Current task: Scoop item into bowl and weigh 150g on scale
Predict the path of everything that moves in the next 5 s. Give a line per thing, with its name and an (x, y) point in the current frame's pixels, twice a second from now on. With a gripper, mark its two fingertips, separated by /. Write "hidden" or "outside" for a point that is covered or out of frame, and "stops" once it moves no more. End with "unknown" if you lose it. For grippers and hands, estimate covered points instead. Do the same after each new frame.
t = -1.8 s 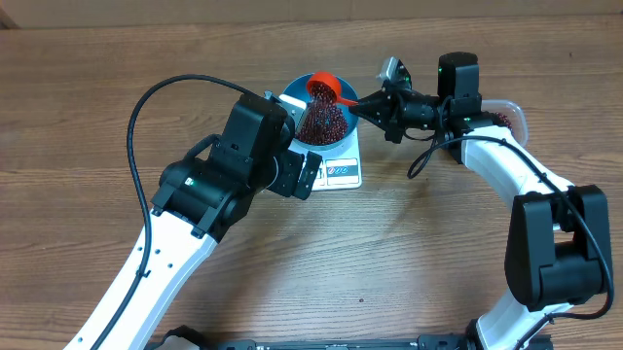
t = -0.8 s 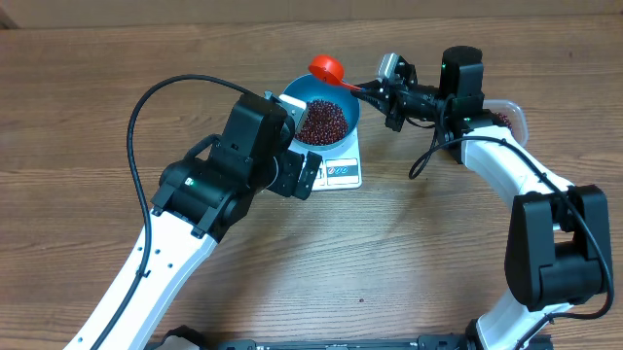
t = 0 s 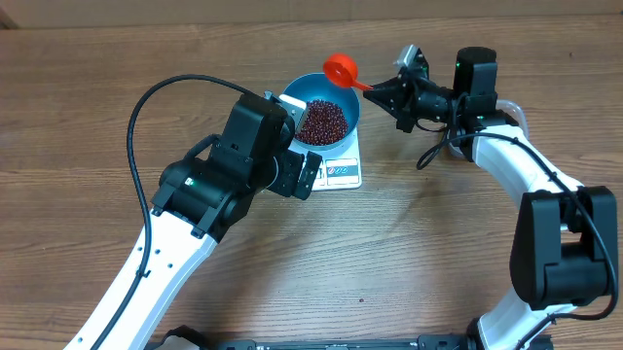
red measuring scoop: (345, 73) (428, 80) (492, 105) (512, 125) (514, 127) (497, 130) (479, 132) (473, 133) (473, 134) (476, 135) (482, 132)
robot's right gripper: (367, 91)/(367, 91) (433, 84)/(433, 84) (499, 126)/(499, 126) (514, 143)/(514, 143) (517, 141)/(517, 141) (500, 146)/(500, 146) (474, 149)/(474, 149) (469, 151)/(469, 151) (475, 152)/(475, 152) (480, 152)/(480, 152) (497, 154)/(497, 154)

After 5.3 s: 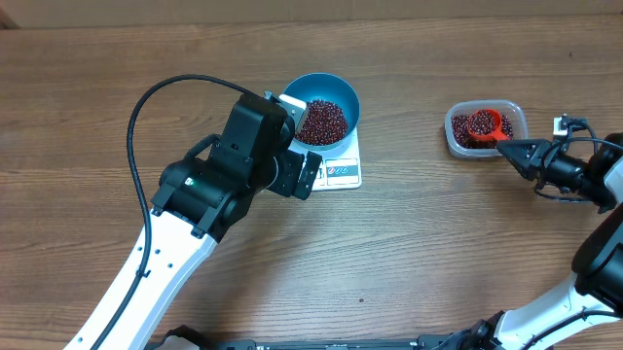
red measuring scoop: (486, 126) (477, 117) (438, 116) (377, 121) (356, 112) (341, 103) (331, 94) (328, 92) stops
robot's right gripper: (498, 146)/(498, 146) (498, 137)/(498, 137) (443, 135)/(443, 135) (397, 141)/(397, 141) (381, 130)/(381, 130) (353, 125)/(353, 125) (347, 111)/(347, 111) stops

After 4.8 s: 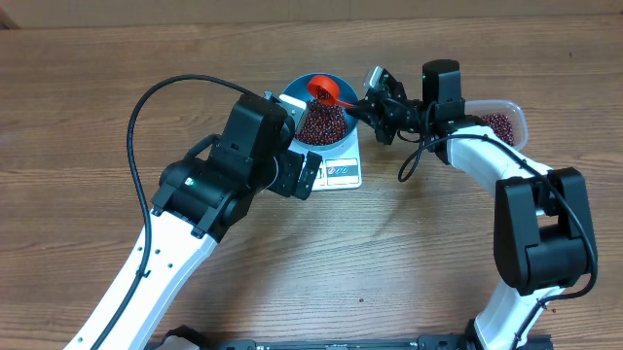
red measuring scoop: (327, 90) (327, 90) (328, 90) (328, 86) (332, 79) (347, 70) (416, 72) (486, 95) (492, 113) (484, 129) (480, 132)
robot's right gripper: (350, 108)/(350, 108) (350, 108)/(350, 108) (350, 108)/(350, 108) (351, 100)/(351, 100) (352, 101)/(352, 101) (370, 90)/(370, 90) (430, 100)/(430, 100) (494, 120)/(494, 120) (493, 142)/(493, 142) (482, 151)/(482, 151) (481, 150)/(481, 150)

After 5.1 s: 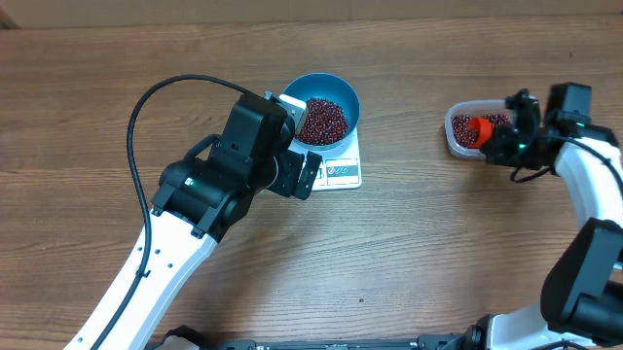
red measuring scoop: (480, 132) (481, 132) (481, 115) (422, 107) (374, 96) (347, 92) (334, 92) (330, 90) (331, 88) (334, 86) (336, 86)
robot's right gripper: (484, 149)/(484, 149) (489, 149)/(489, 149) (489, 135)/(489, 135) (435, 128)/(435, 128) (390, 117)/(390, 117) (361, 117)/(361, 117) (351, 117)/(351, 117) (350, 111)/(350, 111) (350, 111)/(350, 111) (355, 108)/(355, 108) (356, 109)/(356, 109)

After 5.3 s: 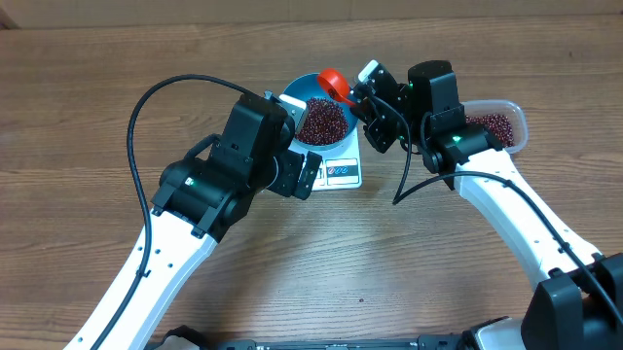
red measuring scoop: (336, 86) (336, 86) (336, 86) (334, 85) (333, 85) (333, 85) (341, 79) (432, 86) (471, 105) (467, 123) (467, 130)
robot's right gripper: (356, 108)/(356, 108) (356, 108)/(356, 108) (356, 109)/(356, 109) (356, 107)/(356, 107) (356, 106)/(356, 106) (356, 106)/(356, 106) (363, 102)/(363, 102) (446, 94)/(446, 94) (476, 131)/(476, 131) (471, 151)/(471, 151) (482, 151)/(482, 151)

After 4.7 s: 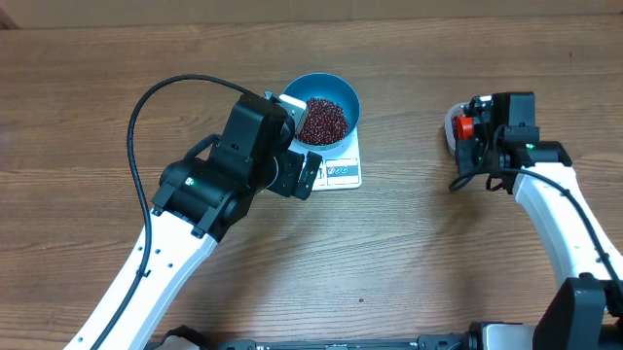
red measuring scoop: (464, 129) (469, 130) (474, 130) (476, 128) (479, 123) (477, 119) (445, 111) (405, 104) (360, 101) (335, 96) (336, 93)
robot's right gripper: (469, 153)/(469, 153) (491, 148)/(491, 148) (478, 150)/(478, 150) (468, 149)/(468, 149) (481, 146)/(481, 146) (478, 140)/(478, 140) (450, 136)/(450, 136) (411, 119)/(411, 119) (366, 113)/(366, 113) (356, 117)/(356, 117) (357, 114)/(357, 114)

